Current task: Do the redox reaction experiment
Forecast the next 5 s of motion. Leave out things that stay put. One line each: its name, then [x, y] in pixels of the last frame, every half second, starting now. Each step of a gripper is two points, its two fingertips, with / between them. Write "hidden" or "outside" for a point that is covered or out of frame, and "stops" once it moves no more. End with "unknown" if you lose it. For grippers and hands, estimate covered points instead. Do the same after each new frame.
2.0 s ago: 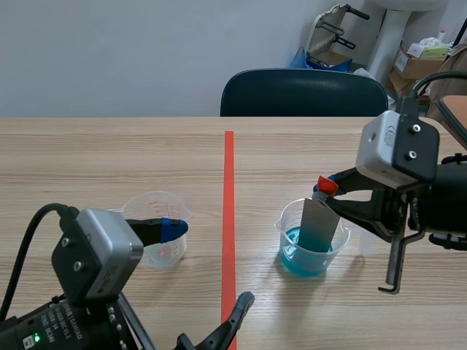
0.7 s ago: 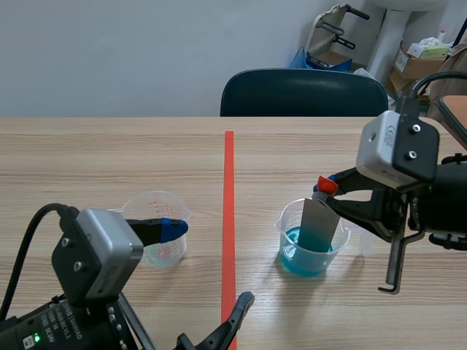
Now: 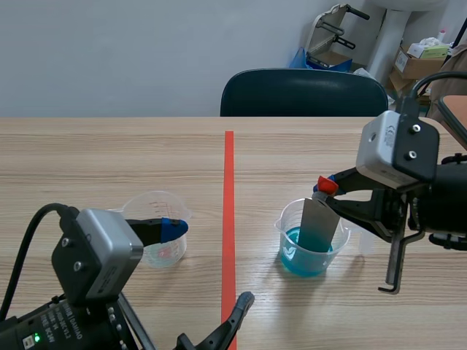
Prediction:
metal strip with red tape tab: [317, 225] [317, 225] [315, 211] [315, 184] [317, 156] [327, 136] [329, 139] stops
robot's right gripper: [319, 193]/[320, 191] [319, 194]/[320, 192] [317, 175]/[317, 173] [323, 122]/[324, 120] [321, 104]/[322, 102] [333, 76]/[334, 73] [333, 82]/[334, 79] stops

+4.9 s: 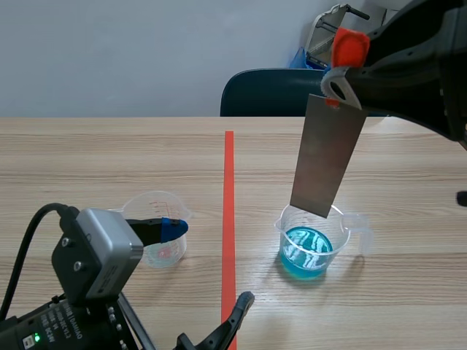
robot's left gripper: [184, 232]/[242, 291] [184, 232]/[242, 291] [184, 232]/[242, 291] [184, 232]/[242, 291] [193, 241]/[230, 278] [235, 209]/[235, 209] [261, 216]/[261, 216] [271, 210]/[271, 210] [242, 211]/[242, 211] [163, 256]/[163, 256] [61, 303]/[72, 311]

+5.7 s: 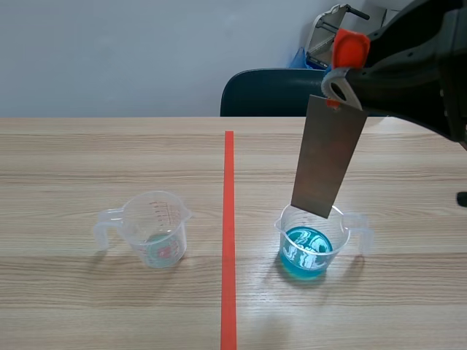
metal strip with red tape tab: [329, 141] [329, 141] [329, 141] [329, 141] [329, 141] [329, 141] [329, 141] [330, 141] [321, 135] [275, 117] [215, 109]
robot's left gripper: outside outside outside outside outside outside outside outside outside outside outside/[38, 327]
robot's right gripper: [334, 83]/[334, 80] [334, 83]/[334, 80] [334, 83]/[334, 80] [334, 83]/[334, 80] [334, 83]/[334, 80] [334, 83]/[334, 80] [334, 83]/[334, 80] [334, 83]/[335, 81] [334, 81]/[335, 79] [274, 55]/[275, 53] [205, 49]/[205, 47]

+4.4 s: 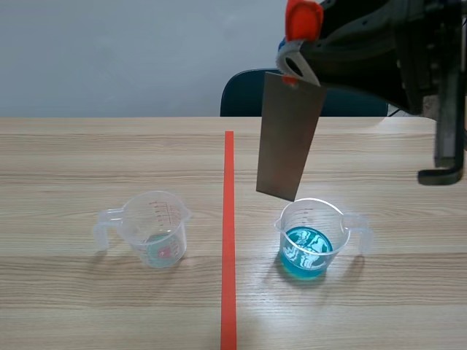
metal strip with red tape tab: [287, 119] [225, 110] [171, 108] [128, 113] [106, 121] [102, 122] stops
robot's left gripper: outside outside/[44, 337] outside/[36, 316] stops
robot's right gripper: [290, 58]/[291, 55] [215, 48]/[215, 46] [156, 41]/[157, 40] [82, 44]/[83, 43] [63, 57]/[64, 55] stops

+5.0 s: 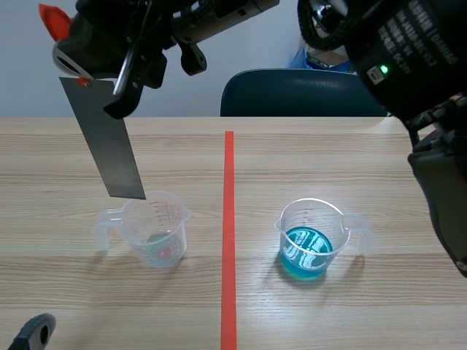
metal strip with red tape tab: [102, 122] [102, 122] [112, 134] [128, 171] [140, 188] [145, 202] [143, 217] stops
robot's right gripper: [65, 57]/[66, 55] [65, 57]/[66, 55] [79, 71]/[80, 69] [97, 122]/[98, 121] [125, 146]/[125, 145] [122, 158]/[123, 156] [103, 192]/[125, 128] stops

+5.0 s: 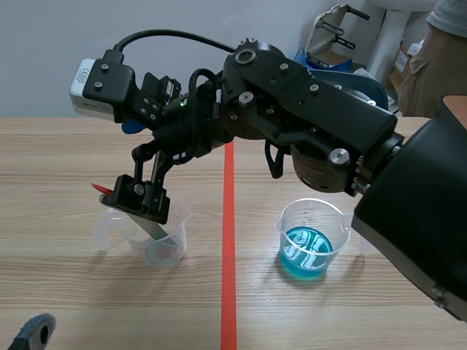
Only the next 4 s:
metal strip with red tape tab: [143, 220] [143, 220] [143, 221] [142, 221] [143, 225] [145, 232] [147, 239] stops
robot's left gripper: outside/[36, 316] outside/[36, 316] outside/[36, 316] outside/[36, 316] outside/[36, 316] outside/[36, 316] outside outside outside/[0, 192]
robot's right gripper: [105, 193]/[126, 129] [105, 193]/[126, 129] [104, 195]/[126, 131] [104, 195]/[125, 130] [100, 194]/[123, 130] [103, 230]/[129, 157] [150, 261]/[182, 173] [269, 190]/[324, 124] [313, 170]/[390, 102]

